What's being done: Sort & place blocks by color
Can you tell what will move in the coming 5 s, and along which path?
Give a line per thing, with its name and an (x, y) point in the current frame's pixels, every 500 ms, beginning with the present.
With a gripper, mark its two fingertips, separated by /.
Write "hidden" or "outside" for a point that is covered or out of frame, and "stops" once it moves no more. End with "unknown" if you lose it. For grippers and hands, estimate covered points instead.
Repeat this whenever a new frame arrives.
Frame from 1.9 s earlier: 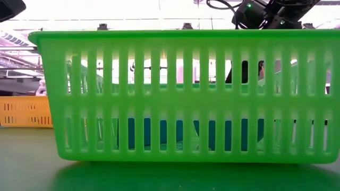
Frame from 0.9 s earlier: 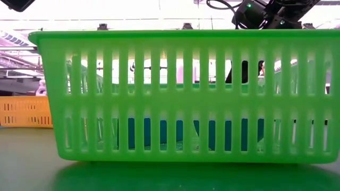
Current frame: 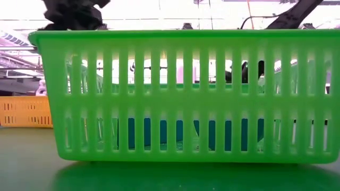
left gripper: (88, 56)/(80, 59) (109, 57)/(102, 61) (124, 57)/(116, 63) (135, 55)/(129, 61) (148, 48)/(142, 54) (165, 30)/(159, 37) (170, 8)/(166, 16) (177, 3)/(176, 10) (181, 1)/(183, 8) (182, 4)/(182, 11) (181, 6)/(181, 13)
right gripper: (217, 89)/(225, 100) (217, 94)/(225, 105) (211, 99)/(219, 111) (207, 103)/(213, 114) (203, 94)/(207, 102) (191, 54)/(194, 64) (185, 25)/(187, 36) (180, 10)/(180, 20) (176, 0)/(175, 11) (178, 0)/(173, 15) (182, 0)/(177, 19)

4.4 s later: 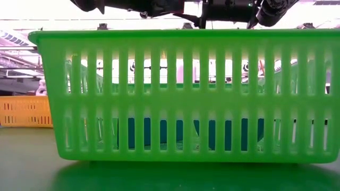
red block: (178, 7) (177, 9) (177, 11) hidden hidden hidden hidden hidden hidden hidden (38, 120)
left gripper: (182, 3)/(182, 11) (181, 5)/(182, 12) (166, 19)/(164, 25) (122, 51)/(115, 56) (71, 82)/(65, 84) (55, 98)/(48, 100) (56, 100)/(49, 101) (64, 97)/(57, 99) (42, 94)/(35, 94) (31, 94)/(20, 93) (40, 97)/(23, 95)
right gripper: (177, 0)/(173, 14) (181, 0)/(176, 18) (187, 13)/(183, 34) (195, 43)/(195, 65) (202, 49)/(203, 70) (201, 42)/(202, 64) (201, 39)/(203, 61) stops

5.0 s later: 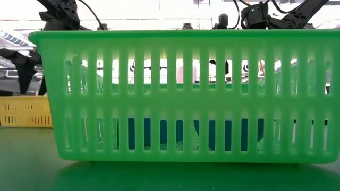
left gripper: (40, 97)/(23, 95) (56, 98)/(34, 96) (31, 108)/(11, 106) (15, 111)/(1, 109) (8, 111)/(0, 107) (5, 110)/(0, 106) (5, 110)/(0, 106) (4, 109)/(0, 105) (6, 110)/(0, 105) (25, 104)/(16, 101) (105, 88)/(97, 94)
right gripper: (201, 39)/(203, 61) (203, 44)/(205, 64) (204, 46)/(206, 65) (204, 47)/(206, 65) (204, 47)/(206, 65) (204, 47)/(206, 65) (204, 47)/(206, 65) (206, 48)/(208, 67) (210, 51)/(213, 70) (215, 52)/(217, 71) (215, 52)/(217, 71)

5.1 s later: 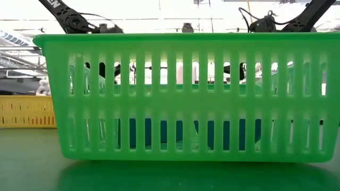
left gripper: (121, 85)/(114, 93) (148, 57)/(143, 66) (160, 46)/(156, 56) (162, 38)/(159, 49) (164, 34)/(161, 46) (165, 34)/(161, 46) (167, 33)/(163, 46) (172, 33)/(168, 43) (173, 33)/(170, 41) (174, 31)/(172, 36) (170, 33)/(169, 38)
right gripper: (215, 52)/(217, 71) (210, 51)/(211, 71) (200, 44)/(203, 65) (188, 30)/(192, 54) (176, 23)/(181, 49) (172, 25)/(177, 51) (166, 23)/(171, 49) (162, 26)/(166, 48) (163, 31)/(166, 48) (168, 35)/(171, 48) (173, 36)/(176, 48)

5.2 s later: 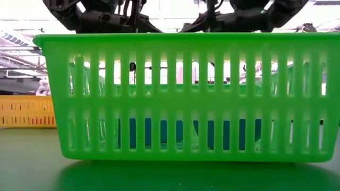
blue block: hidden (205, 9) hidden hidden (205, 34) (195, 132) stops
left gripper: (167, 35)/(165, 41) (171, 24)/(171, 27) (174, 17)/(174, 20) (177, 6)/(177, 10) (177, 0)/(177, 0) (177, 0)/(177, 0) (146, 0)/(146, 0) (115, 0)/(116, 1) (97, 6)/(97, 8) (98, 22)/(96, 26) (99, 38)/(96, 44)
right gripper: (174, 34)/(177, 48) (189, 3)/(188, 20) (224, 0)/(221, 11) (214, 0)/(211, 0) (167, 27)/(174, 52) (163, 42)/(173, 68) (196, 26)/(199, 51) (229, 10)/(224, 35) (251, 3)/(244, 28) (257, 11)/(255, 36) (263, 19)/(267, 45)

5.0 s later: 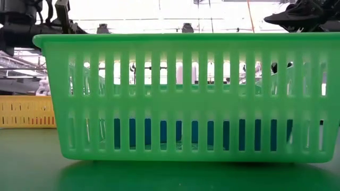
left gripper: (99, 38)/(96, 44) (91, 50)/(89, 55) (89, 52)/(87, 57) stops
right gripper: (263, 19)/(267, 45) (263, 19)/(267, 45) (263, 22)/(266, 47) (260, 31)/(262, 54) (256, 48)/(252, 70) stops

